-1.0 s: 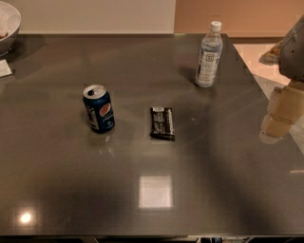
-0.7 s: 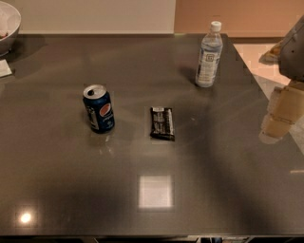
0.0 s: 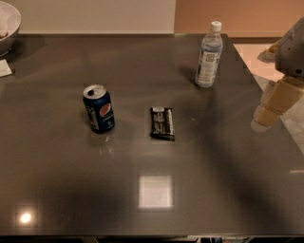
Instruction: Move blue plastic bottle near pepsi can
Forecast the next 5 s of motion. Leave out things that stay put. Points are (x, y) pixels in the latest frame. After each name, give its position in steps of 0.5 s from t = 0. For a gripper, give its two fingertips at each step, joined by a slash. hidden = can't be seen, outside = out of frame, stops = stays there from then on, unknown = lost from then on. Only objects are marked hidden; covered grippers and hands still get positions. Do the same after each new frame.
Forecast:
clear plastic water bottle: (209, 56) (209, 56) (209, 56) (209, 56) (209, 56) (209, 56) (209, 56) (209, 56) (209, 56) (206, 56) (196, 54)
robot gripper with tan fingers: (257, 128)/(259, 57) (245, 114)/(255, 54) (235, 100)/(251, 51) (227, 90)/(245, 47) (219, 84)/(238, 44) (211, 78)/(232, 40) (206, 73)/(227, 37) (204, 66)/(220, 38) (206, 59)/(213, 46) (203, 58)/(210, 45) (192, 56)/(200, 43)

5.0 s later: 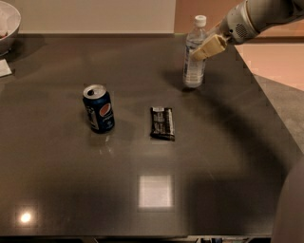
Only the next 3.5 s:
clear plastic water bottle: (196, 54) (176, 51) (158, 57) (144, 66) (135, 74) (129, 81) (127, 80) (125, 79)
robot gripper with tan fingers: (192, 56)/(200, 43) (173, 54)/(181, 39) (156, 61)/(163, 45) (143, 69)/(150, 53) (134, 78)/(141, 60) (127, 85)/(134, 66) (125, 86)/(132, 67) (123, 85)/(130, 66)

